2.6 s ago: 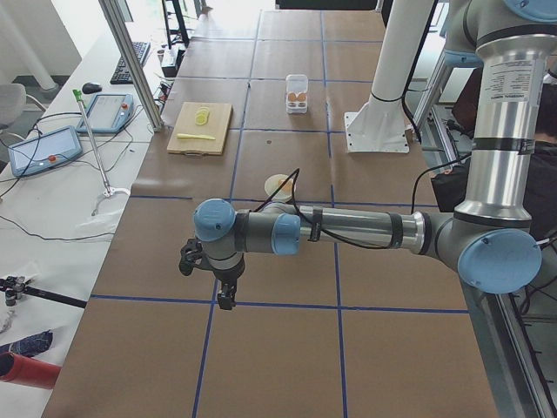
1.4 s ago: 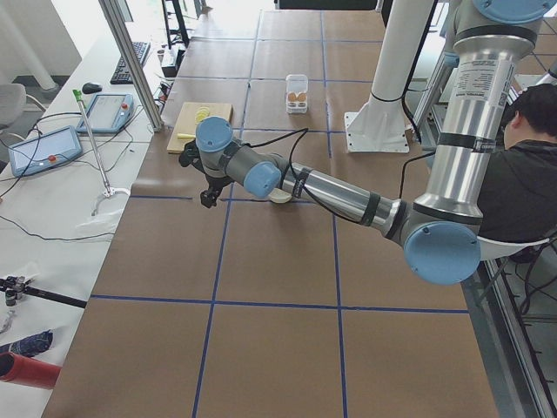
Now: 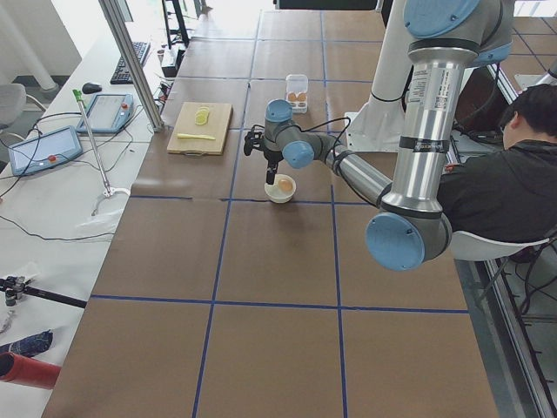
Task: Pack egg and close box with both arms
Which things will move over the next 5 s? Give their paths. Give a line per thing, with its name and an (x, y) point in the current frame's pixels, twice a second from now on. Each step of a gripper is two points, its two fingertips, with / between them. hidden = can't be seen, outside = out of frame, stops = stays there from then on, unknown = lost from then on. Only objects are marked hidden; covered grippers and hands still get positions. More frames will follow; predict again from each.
robot's left gripper: (270, 184)/(274, 165) (275, 189)/(279, 172) (277, 192)/(280, 177) (279, 194)/(283, 179) (280, 195)/(284, 180) (280, 196)/(284, 181) (281, 196)/(285, 181) stops

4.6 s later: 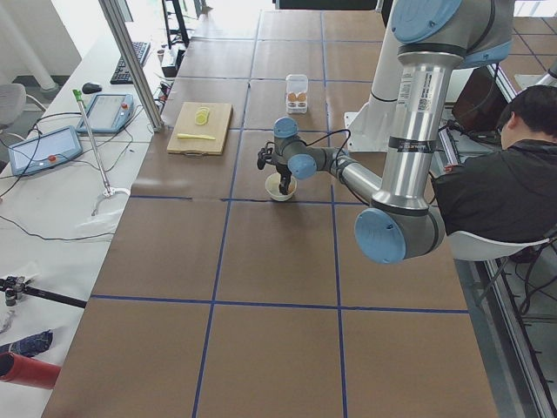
brown egg: (286, 185) (286, 185) (286, 185) (284, 176) (281, 168) (276, 133) hidden hidden hidden hidden hidden
robot's left gripper: (285, 194)/(288, 183) (285, 195)/(288, 184) (285, 193)/(287, 184) (284, 190)/(286, 182) (282, 181)/(285, 172) (272, 137)/(275, 128) (278, 106)/(283, 97) (288, 96)/(293, 89) (291, 97)/(296, 90) (291, 99)/(297, 90) (284, 99)/(295, 84)

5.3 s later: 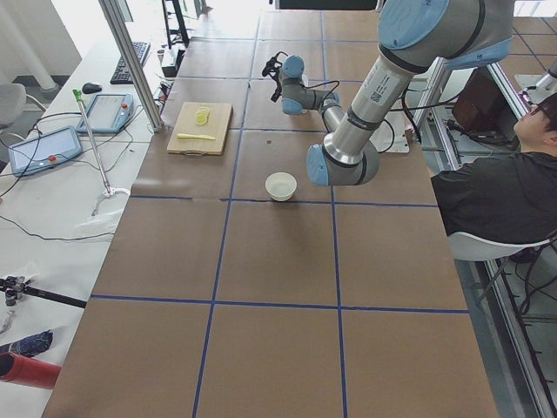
robot's left gripper: (276, 99)/(286, 84) (262, 112)/(272, 96) (247, 120)/(256, 103) (225, 123)/(235, 106) (208, 127)/(220, 112) (204, 134)/(219, 120) (206, 143)/(220, 129) (201, 168)/(217, 153) (188, 204)/(207, 187) (190, 244)/(211, 224) (206, 272)/(227, 248)
robot's right gripper: (272, 7)/(272, 2) (269, 21)/(270, 16) (275, 49)/(276, 46) (290, 65)/(290, 65) (299, 79)/(299, 79) (297, 91)/(297, 91) (294, 100)/(293, 100) (280, 93)/(280, 90) (264, 71)/(262, 63) (264, 34)/(259, 25) (273, 15)/(269, 9)

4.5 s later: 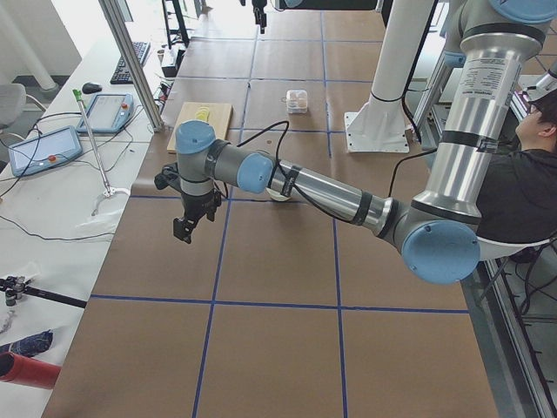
robot's left gripper: (189, 243)/(211, 223) (206, 271)/(226, 247) (211, 298)/(230, 272) (227, 305)/(239, 276) (233, 299)/(238, 269) stops
robot's right gripper: (264, 35)/(259, 26) (273, 15)/(269, 9) (274, 14)/(271, 8) (275, 12)/(272, 5) (275, 10)/(273, 4) stops

